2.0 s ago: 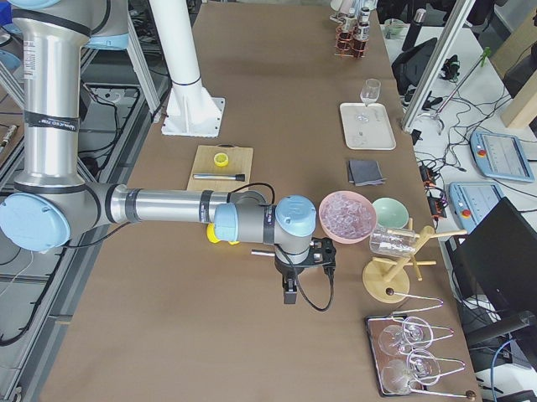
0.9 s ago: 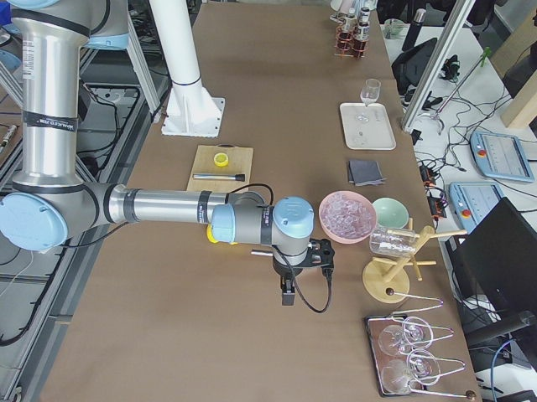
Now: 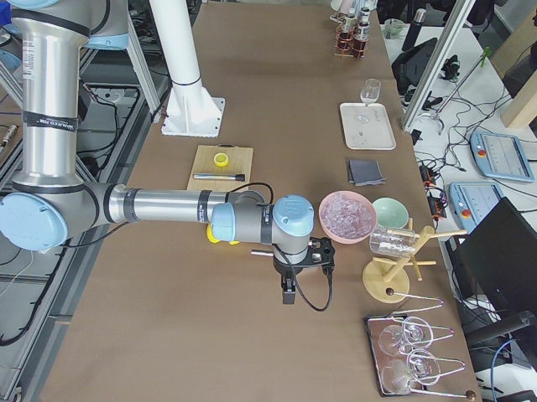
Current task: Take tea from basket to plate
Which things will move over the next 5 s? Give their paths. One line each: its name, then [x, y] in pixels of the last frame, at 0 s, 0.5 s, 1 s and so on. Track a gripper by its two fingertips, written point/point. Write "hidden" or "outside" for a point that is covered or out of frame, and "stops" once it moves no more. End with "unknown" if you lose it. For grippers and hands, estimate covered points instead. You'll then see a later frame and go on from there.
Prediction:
robot's right gripper: [286, 268]/[288, 298] [286, 267]/[287, 297] [285, 268]/[286, 298] [286, 265]/[288, 295] [288, 257]/[290, 286] [290, 236]/[296, 263] [301, 187]/[312, 210] [304, 137]/[322, 154] [295, 123]/[315, 136] [293, 110]/[314, 120] [288, 98]/[310, 107]

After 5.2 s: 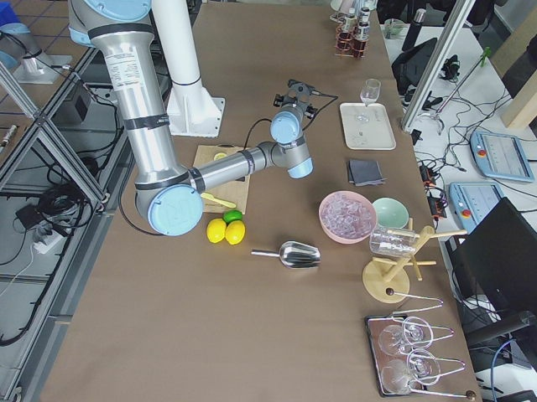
copper wire basket: [352, 39] [350, 37] [347, 37] [335, 42] [324, 47] [312, 54] [298, 72] [285, 90] [274, 105] stops
tea bottle with white cap: [361, 38] [359, 36] [357, 36] [346, 42] [334, 48] [323, 57] [309, 77] [296, 98] [286, 115] stops
tea bottle with white cap: [346, 31] [344, 30] [342, 29] [329, 34] [316, 39] [303, 46] [289, 65] [276, 84] [265, 99] stops
tea bottle with white cap: [361, 28] [359, 26] [356, 25] [344, 28] [332, 31] [320, 36] [308, 56] [296, 75] [287, 91] stops
robot's left gripper: outside outside outside outside outside [314, 7]/[319, 6] [303, 35]/[307, 34] [286, 60]/[291, 59] [280, 66]/[286, 65] stops
robot's right gripper: [285, 96]/[307, 103] [279, 96]/[301, 104] [276, 101]/[297, 109] [276, 106]/[296, 115] [274, 109]/[294, 118] [272, 113]/[292, 122] [270, 114]/[290, 123] [270, 115]/[290, 124] [270, 114]/[290, 123] stops

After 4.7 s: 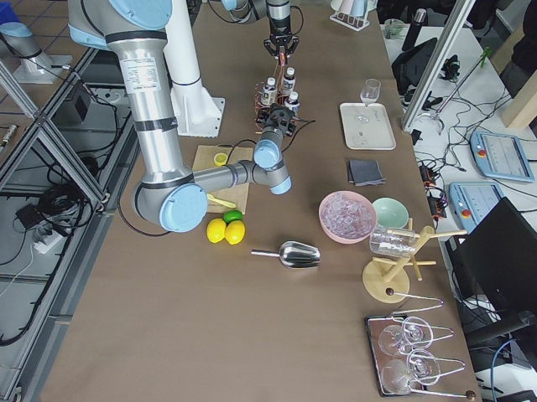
tea bottle with white cap: [289, 115] [289, 115] [289, 115] [289, 115] [289, 115] [289, 115] [289, 115] [289, 115] [290, 113] [290, 102] [292, 90]
robot's right gripper: [269, 111]/[289, 119] [268, 111]/[288, 119] [268, 111]/[288, 119] [271, 101]/[291, 110] [281, 96]/[302, 101] [285, 93]/[306, 96] [284, 91]/[304, 95] [288, 93]/[299, 96] [289, 95]/[297, 97] [284, 73]/[291, 75] [290, 63]/[297, 65]

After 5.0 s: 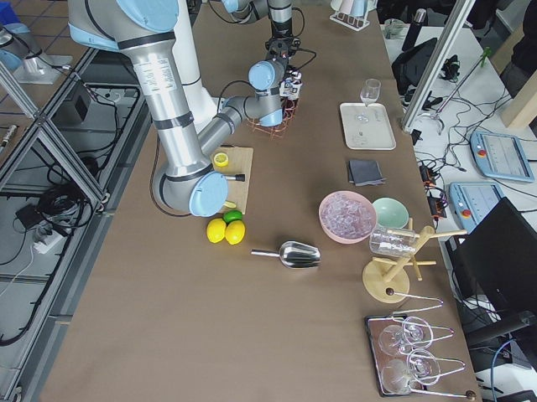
copper wire basket: [274, 108] [276, 110] [285, 102] [302, 80] [318, 61] [329, 46] [335, 42] [342, 39] [345, 38] [349, 38] [350, 39]
tea bottle with white cap: [291, 90] [304, 91] [323, 95] [353, 105] [366, 114] [363, 120] [363, 122] stops
tea bottle with white cap: hidden hidden [277, 93] [295, 70] [309, 50] [319, 36] [327, 34] [335, 32] [339, 31] stops
tea bottle with white cap: hidden hidden hidden [321, 52] [326, 43] [336, 28] [344, 28] [351, 28] [355, 28] stops
robot's left gripper: [282, 68]/[288, 67] [283, 68]/[288, 67] [294, 58]/[299, 57] [312, 36]/[317, 35] [322, 11]/[327, 10] outside outside outside outside stops
robot's right gripper: [289, 63]/[297, 65] [305, 62]/[313, 65] [335, 59]/[343, 61] [367, 68]/[375, 70] [372, 87]/[378, 90] [369, 98]/[375, 101] [369, 101]/[375, 104] [369, 100]/[375, 103] [363, 95]/[377, 103] [363, 92]/[381, 100] [351, 93]/[370, 101]

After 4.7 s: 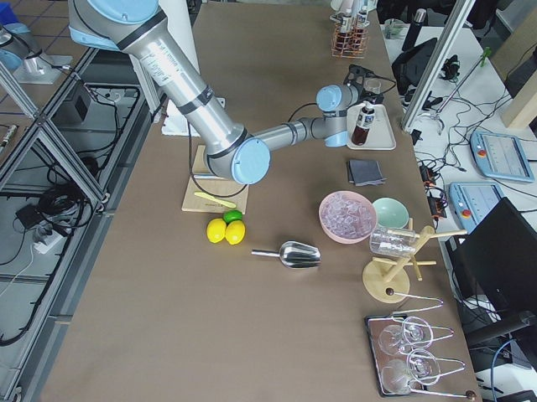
robot's left gripper: outside outside outside outside outside outside outside/[297, 1] stops
robot's right gripper: [362, 90]/[381, 97] [342, 101]/[362, 110] [323, 124]/[339, 138] [315, 159]/[329, 175] [314, 176]/[330, 193] [309, 189]/[310, 211] [284, 229]/[278, 252] [264, 255]/[263, 284] [265, 260]/[265, 289] stops

